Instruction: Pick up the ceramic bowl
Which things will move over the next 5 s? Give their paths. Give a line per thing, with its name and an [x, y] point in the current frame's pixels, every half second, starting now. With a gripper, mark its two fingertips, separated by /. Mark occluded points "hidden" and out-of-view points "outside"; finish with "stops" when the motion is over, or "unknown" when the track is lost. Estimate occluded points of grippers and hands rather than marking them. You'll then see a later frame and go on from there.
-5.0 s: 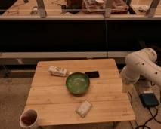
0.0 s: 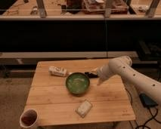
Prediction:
robot's right gripper: [97, 84]/[89, 72] [94, 85]/[86, 74] [92, 86]/[84, 76] [91, 88]/[83, 78] [90, 89]/[82, 78] [88, 89]/[82, 79] [88, 88]/[81, 79] [87, 88]/[80, 79] [86, 88]/[79, 78] [85, 88]/[79, 78] [85, 88]/[78, 77]

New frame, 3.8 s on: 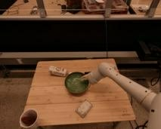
green ceramic bowl: [77, 83] [76, 83] [76, 83] [75, 83] [75, 80] [75, 78] [76, 76] [76, 75] [75, 74] [75, 73] [75, 72]
robot's right gripper: [86, 88]/[80, 78] [85, 88]/[79, 78] [84, 88]/[78, 78] [84, 88]/[78, 79] [82, 84]/[80, 82] [82, 85]/[80, 81] [82, 85]/[79, 80] [82, 84]/[79, 79] [81, 81]/[80, 80] [81, 80]/[81, 79] [82, 79]/[81, 78]

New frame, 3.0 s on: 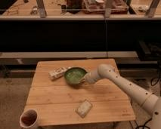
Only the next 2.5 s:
green ceramic bowl: [76, 76] [76, 75] [75, 74] [75, 73] stops
robot's right gripper: [82, 85]/[79, 80] [82, 84]/[79, 79] [81, 81]/[80, 80] [81, 80]/[81, 79] stops

